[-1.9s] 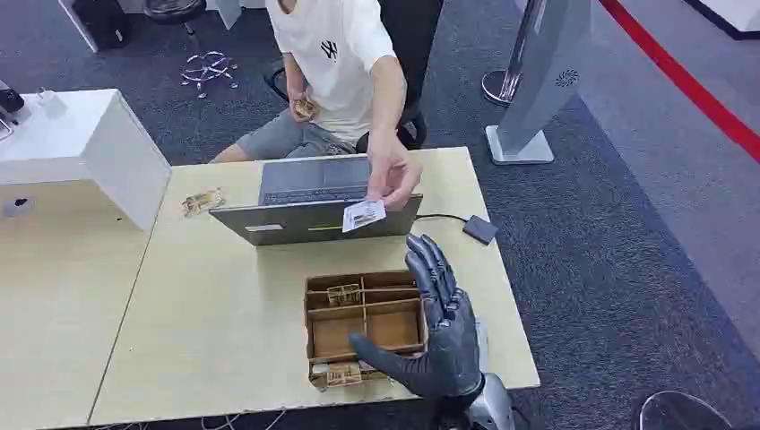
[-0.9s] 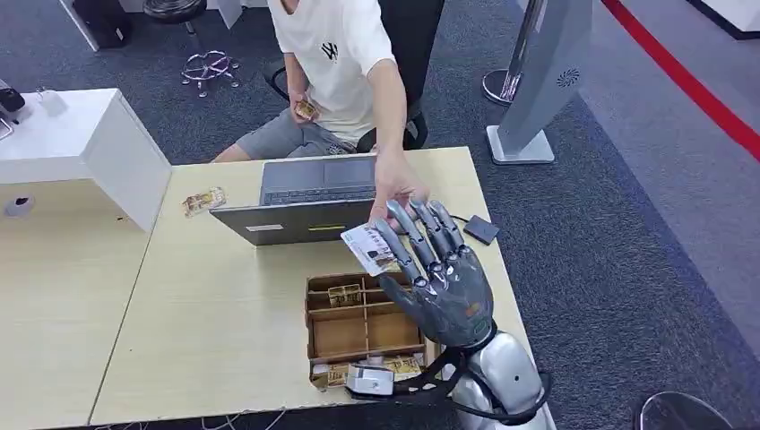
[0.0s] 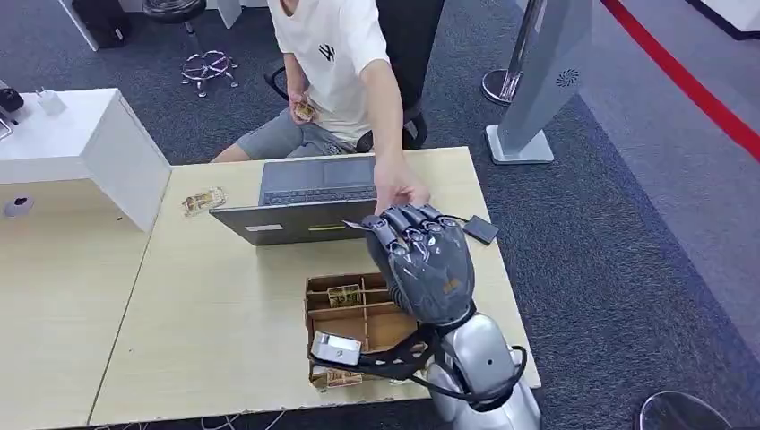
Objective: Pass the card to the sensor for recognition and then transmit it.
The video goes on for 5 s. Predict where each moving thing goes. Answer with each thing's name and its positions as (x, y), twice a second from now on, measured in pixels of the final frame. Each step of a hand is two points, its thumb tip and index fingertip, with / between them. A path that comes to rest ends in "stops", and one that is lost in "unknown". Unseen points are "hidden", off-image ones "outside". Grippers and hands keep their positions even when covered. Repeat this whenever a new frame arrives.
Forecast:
white ID card: (373, 229) (355, 244) (398, 261) (441, 279) (471, 296) (480, 312) (486, 325) (487, 331) (484, 336) (480, 342) (478, 346)
green and gold card: (305, 112) (306, 116) (332, 175) (358, 233) (378, 276) (390, 295) (397, 306) hidden hidden hidden hidden
robot hand: (369, 235)/(366, 222) (359, 251)/(353, 239) (406, 267)/(409, 256) (454, 283)/(465, 273) (485, 298)/(501, 289) (494, 313)/(507, 305) (499, 325)/(511, 316) (498, 329)/(512, 318) (495, 335)/(506, 320) (489, 340)/(499, 325) (487, 343)/(495, 327)
human hand on the left: (309, 107)/(304, 122) (304, 113)/(303, 127) (307, 124)/(305, 137) (309, 135)/(306, 147) (309, 144)/(304, 155) (302, 150)/(297, 159) (299, 153)/(293, 162) (301, 152)/(295, 161) (302, 148)/(298, 158) (298, 143)/(296, 154) (310, 126)/(308, 140)
human hand on the right: (380, 217)/(395, 223) (300, 113)/(296, 124) (334, 165)/(329, 176) (367, 217)/(361, 229) (392, 259)/(386, 271) (403, 287)/(397, 298) (416, 308)/(414, 326) (422, 318)/(423, 346) (417, 301)/(420, 334) (435, 252)/(433, 287) (353, 135)/(347, 150)

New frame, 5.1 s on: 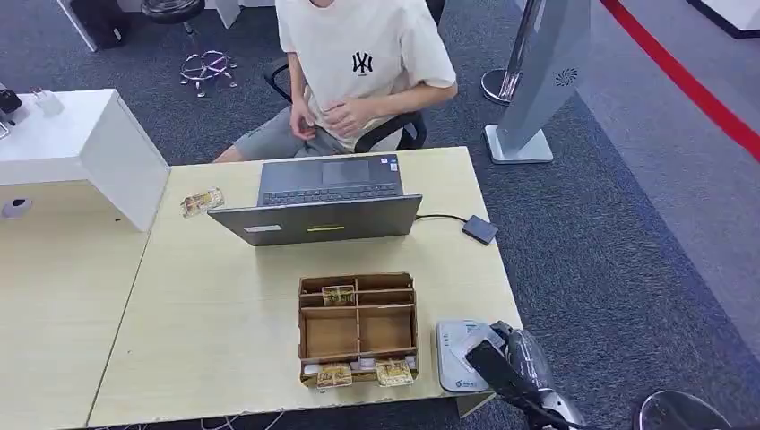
white ID card: (477, 347) (480, 346) (481, 346) (489, 334) (514, 301) (477, 274) (415, 209) (385, 182) (345, 146) (277, 74) (294, 81)
robot hand: (487, 343)/(494, 328) (489, 344)/(495, 328) (489, 344)/(494, 328) (496, 334)/(507, 318) (526, 304)/(533, 296) (490, 280)/(495, 268) (426, 214)/(429, 200) (389, 188)/(391, 173) (371, 182)/(371, 154) (367, 226)/(373, 158) (370, 273)/(385, 215)
human hand on the left: (313, 122)/(311, 137) (318, 108)/(311, 121) (303, 99)/(293, 109) (299, 95)/(284, 101) (298, 105)/(281, 113) (300, 116)/(285, 127) (301, 117)/(287, 128) (300, 115)/(285, 125) (297, 111)/(283, 120) (297, 95)/(287, 102) (302, 79)/(290, 82)
human hand on the right: (331, 108)/(324, 119) (300, 122)/(300, 140) (287, 128)/(283, 147) (270, 128)/(264, 150) (277, 132)/(266, 151) (297, 139)/(286, 157) (352, 103)/(350, 122) (365, 133)/(362, 152) (343, 139)/(341, 157) (282, 80)/(284, 89) (292, 85)/(289, 93)

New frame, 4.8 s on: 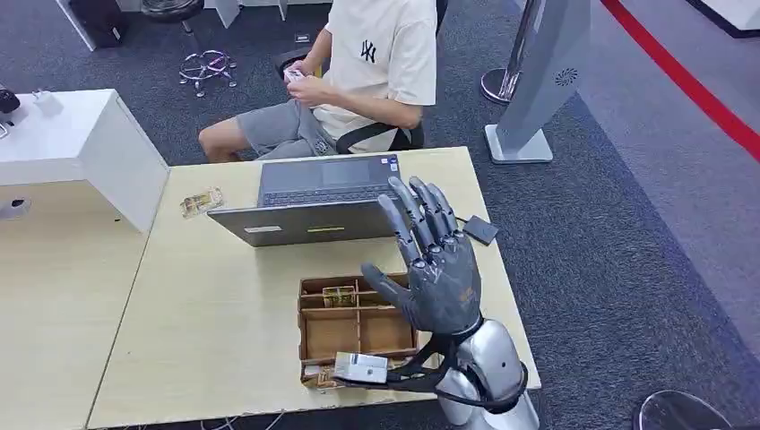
white ID card: (293, 76) (295, 87) (297, 97) stops
green and gold card: hidden hidden hidden hidden hidden hidden hidden hidden (400, 308) (407, 304) (432, 282)
robot hand: (365, 268)/(382, 198) (378, 280)/(389, 241) (387, 293)/(391, 277) (376, 314)/(377, 289) (370, 328)/(368, 299) (370, 330)/(368, 303) (378, 328)/(372, 293) (385, 320)/(384, 287) (394, 315)/(394, 295) (397, 311)/(398, 295) (433, 288)/(437, 273)
human hand on the left: (302, 75)/(290, 78) (302, 84)/(290, 87) (302, 92)/(290, 95) (301, 95)/(287, 99) (300, 97)/(285, 102) (300, 97)/(284, 102) (300, 96)/(285, 103) stops
human hand on the right: (291, 81)/(289, 89) (294, 91)/(291, 99) (296, 100)/(292, 108) (294, 103)/(292, 111) (292, 105)/(291, 113) (291, 105)/(290, 113) (290, 101)/(289, 108) (295, 103)/(293, 110) stops

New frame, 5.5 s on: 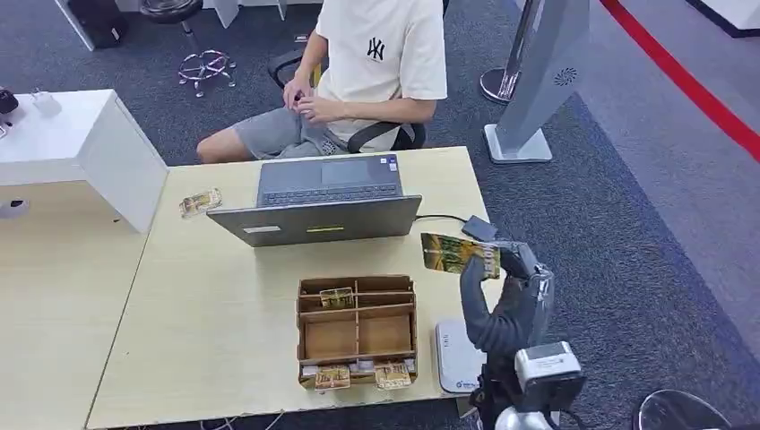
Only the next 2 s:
white ID card: (299, 101) (304, 97) (309, 102) (294, 93) (289, 88)
green and gold card: (461, 255) (435, 252) (380, 181) (363, 160) (268, 97)
robot hand: (476, 260)/(484, 247) (450, 255)/(460, 240) (376, 183)/(380, 167) (357, 167)/(356, 151) (322, 232)/(349, 134)
human hand on the left: (305, 96)/(292, 105) (309, 95)/(297, 105) (312, 102)/(299, 108) (302, 94)/(286, 100) (296, 87)/(280, 93)
human hand on the right: (300, 100)/(296, 107) (299, 80)/(290, 96) (362, 127)/(347, 154) (354, 144)/(341, 153) (277, 97)/(272, 105)

